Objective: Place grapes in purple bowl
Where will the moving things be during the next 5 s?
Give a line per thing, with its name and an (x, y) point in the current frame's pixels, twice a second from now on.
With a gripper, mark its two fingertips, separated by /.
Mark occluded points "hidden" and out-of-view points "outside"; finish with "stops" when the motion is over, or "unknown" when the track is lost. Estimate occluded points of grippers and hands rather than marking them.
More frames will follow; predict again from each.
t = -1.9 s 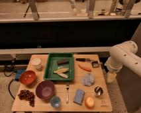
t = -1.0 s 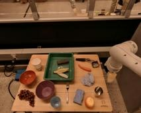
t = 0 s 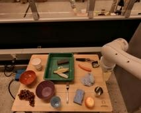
robot's right gripper: (104, 81)/(99, 65) (103, 81)/(96, 65) (98, 80)/(89, 65) (93, 79)/(83, 65) (87, 79)/(77, 65) (83, 79)/(71, 66) (78, 79)/(66, 67) (75, 80)/(61, 68) (70, 80)/(56, 70) (66, 81)/(51, 72) (61, 82)/(46, 73)

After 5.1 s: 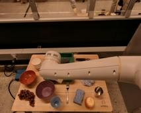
robot's right gripper: (60, 82)/(45, 74) (57, 83)/(42, 75) (55, 84)/(41, 77) (51, 84)/(46, 81) (50, 83)/(42, 80) (43, 80)/(25, 82) (35, 82)/(17, 91) (32, 85)/(16, 97) (31, 87)/(15, 99) (32, 90)/(17, 102) (30, 93)/(22, 100)

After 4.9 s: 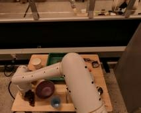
bunch of dark red grapes: (29, 97) (30, 96) (30, 96) (30, 95) (31, 93) (32, 90) (35, 88) (38, 87) (41, 87) (43, 87) (44, 87)
robot's right gripper: (31, 93)/(21, 101) (28, 95)/(26, 97) (27, 95)/(25, 96) (26, 94)/(24, 95) (27, 91)/(25, 93) (30, 89)/(28, 90) (31, 86)/(30, 87) (35, 84)/(34, 85) (38, 84)/(37, 85) (39, 84)/(37, 85) (41, 84)/(39, 85)

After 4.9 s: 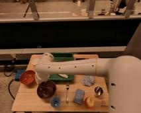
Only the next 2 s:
bunch of dark red grapes: (44, 87) (45, 87) (46, 87) (46, 88) (47, 88)
robot's right gripper: (41, 84)/(39, 85) (43, 83)/(39, 86) (44, 83)/(38, 86) (46, 83)/(38, 87) (47, 83)/(37, 88)

